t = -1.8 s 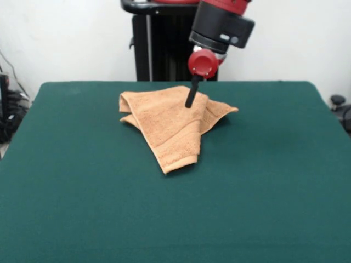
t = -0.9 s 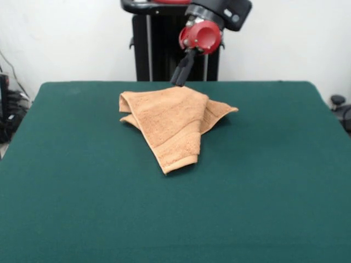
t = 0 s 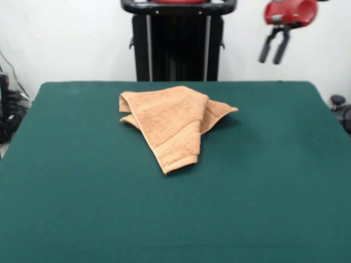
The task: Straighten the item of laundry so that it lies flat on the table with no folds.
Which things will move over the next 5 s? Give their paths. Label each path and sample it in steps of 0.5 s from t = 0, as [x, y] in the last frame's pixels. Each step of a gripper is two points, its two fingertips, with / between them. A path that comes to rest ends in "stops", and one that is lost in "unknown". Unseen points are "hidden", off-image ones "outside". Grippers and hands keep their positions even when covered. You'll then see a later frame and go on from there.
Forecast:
gripper: [272, 64]/[262, 62] [273, 64]/[261, 62] [224, 80]/[217, 77] [233, 85]/[224, 81] [273, 78]/[261, 74] [263, 82]/[253, 78] [253, 88]/[244, 83] [254, 86]/[245, 82] [260, 78]/[250, 75] [261, 76]/[252, 73] [265, 74]/[254, 71]

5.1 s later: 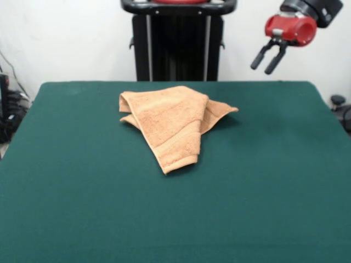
gripper: [265, 73]/[254, 69] [253, 80]/[244, 74] [242, 84]/[234, 78] [232, 87]/[227, 81] [232, 94]/[227, 88] [245, 104]/[239, 97] [250, 117]/[244, 110] [244, 118]/[237, 111] [241, 110]/[232, 102] [239, 109]/[230, 101] [242, 112]/[233, 104]

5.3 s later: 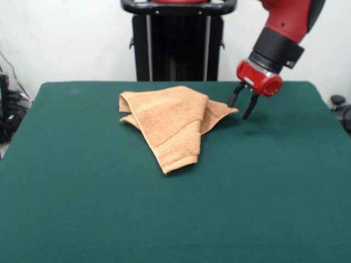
gripper: [241, 117]/[231, 108] [235, 121]/[226, 112] [237, 121]/[228, 112] [239, 120]/[229, 111] [234, 116]/[234, 116] [234, 116]/[234, 116] [234, 116]/[234, 116] [233, 115]/[233, 115] [243, 116]/[233, 107] [246, 115]/[236, 106] [241, 116]/[231, 107]

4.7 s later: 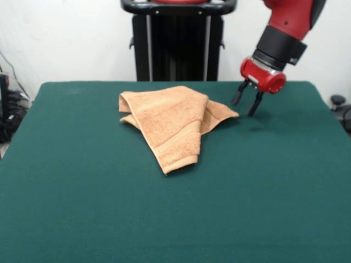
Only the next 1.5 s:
gripper: [246, 115]/[235, 106] [239, 115]/[229, 106] [227, 112]/[219, 103] [223, 118]/[215, 109]

